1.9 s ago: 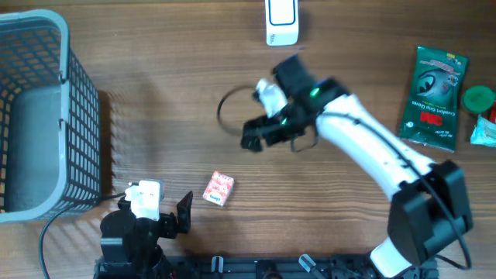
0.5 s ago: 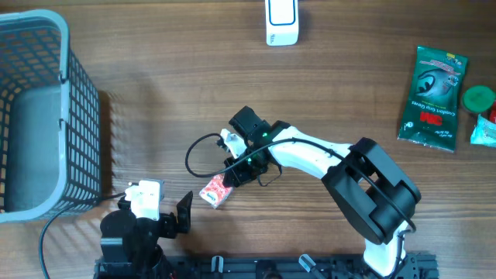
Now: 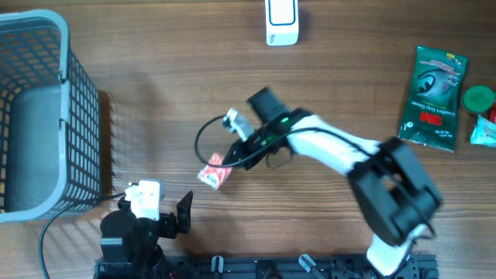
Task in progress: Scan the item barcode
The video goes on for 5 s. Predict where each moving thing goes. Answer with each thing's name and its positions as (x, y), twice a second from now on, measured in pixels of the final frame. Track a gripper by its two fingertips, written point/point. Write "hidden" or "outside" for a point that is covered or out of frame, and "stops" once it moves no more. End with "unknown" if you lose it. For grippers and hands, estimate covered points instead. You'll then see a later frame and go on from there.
small red and white packet: (215, 171) (239, 175) (236, 165) (253, 101) (261, 64) (267, 28) (305, 16) (378, 39) (426, 65) (433, 83) (434, 83)
robot's right gripper: (224, 161)/(225, 161) (247, 162)/(247, 162) (243, 152)/(243, 151) (264, 95)/(264, 95) (272, 76)/(272, 76) (279, 44)/(279, 45) (282, 21)/(282, 22) (354, 38)/(354, 38) (445, 57)/(444, 72) (461, 24)/(481, 61) outside

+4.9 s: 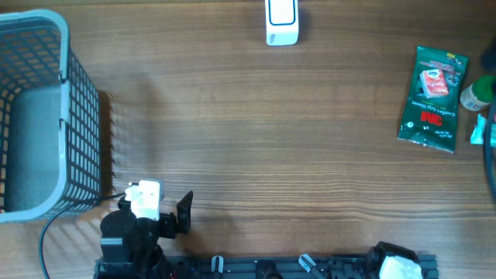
robot's left gripper: (148, 188)/(187, 194) (148, 188)/(187, 194) (148, 188)/(187, 194) (148, 188)/(187, 194) (148, 188)/(187, 194) (148, 188)/(187, 194) (148, 188)/(187, 194) (148, 188)/(187, 194) (148, 186)/(187, 191) (142, 145)/(184, 153) (135, 145)/(178, 150)
robot's right gripper: outside (448, 167)/(480, 204) (453, 157)/(491, 189) (434, 162)/(466, 178) (423, 154)/(405, 179) (414, 134)/(410, 149) (378, 137)/(410, 146) stops

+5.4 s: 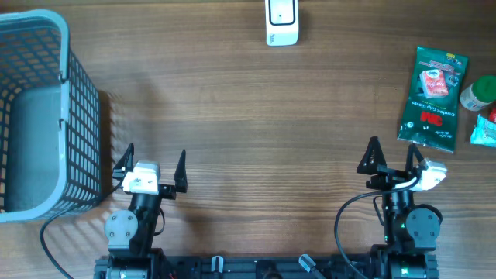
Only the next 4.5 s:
robot's right gripper: (375, 138)/(411, 145) (375, 138)/(411, 145) (375, 138)/(411, 145) (369, 141)/(411, 143) (362, 144)/(405, 143) (361, 145)/(404, 144) (367, 142)/(412, 141) stops

